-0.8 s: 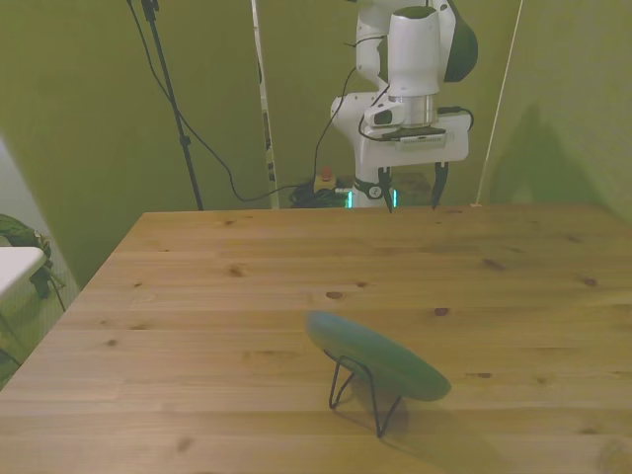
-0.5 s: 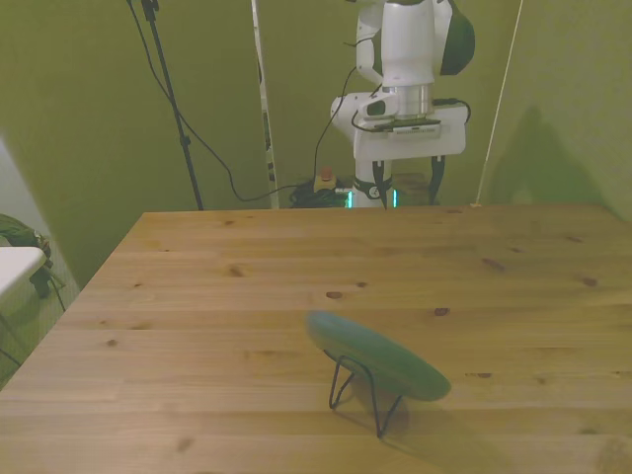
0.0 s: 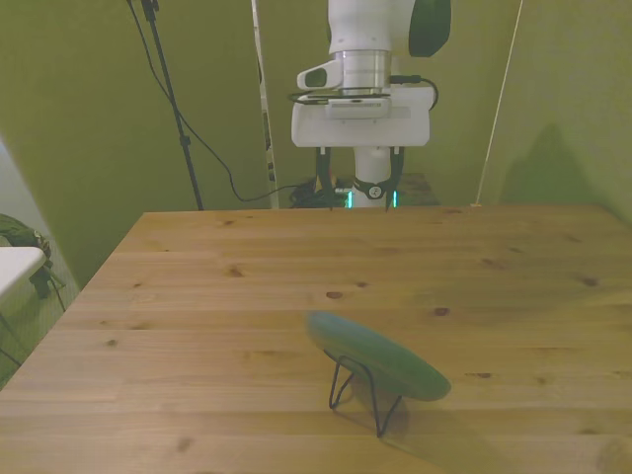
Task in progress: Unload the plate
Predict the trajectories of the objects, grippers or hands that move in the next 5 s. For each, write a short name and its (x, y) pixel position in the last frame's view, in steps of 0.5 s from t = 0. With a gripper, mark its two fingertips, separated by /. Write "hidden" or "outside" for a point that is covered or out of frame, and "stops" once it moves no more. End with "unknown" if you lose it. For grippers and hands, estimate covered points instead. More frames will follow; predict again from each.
green plate: (378, 356) (378, 356) (378, 356) (378, 356) (378, 356) (378, 356) (378, 356) (380, 360) (383, 369) (386, 377) (402, 351)
black wire plate stand: (376, 394) (376, 394) (376, 394) (376, 394) (376, 394) (376, 394) (376, 394) (378, 395) (381, 396) (384, 398) (396, 387)
gripper: (335, 205)/(386, 206) (311, 223)/(367, 228) (305, 240)/(366, 247) (302, 275)/(372, 285) (303, 299)/(376, 308) (275, 312)/(347, 316) (277, 327)/(348, 326) (282, 335)/(347, 333) (310, 336)/(349, 333) (332, 325)/(338, 325) (340, 314)/(340, 314)

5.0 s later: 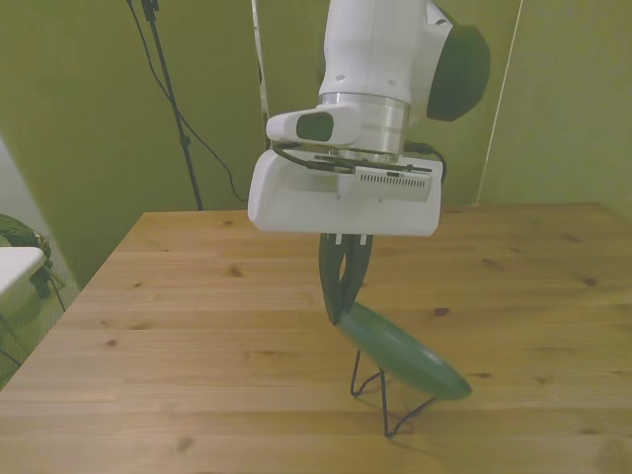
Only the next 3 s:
green plate: (402, 351) (498, 241) (443, 233) (399, 229) (395, 241) (391, 253) (389, 260)
gripper: (340, 314)/(340, 314) (434, 221)/(434, 221) (403, 181)/(403, 181) (355, 229)/(355, 229) (350, 249)/(350, 249) (343, 260)/(343, 260) (342, 261)/(342, 261)

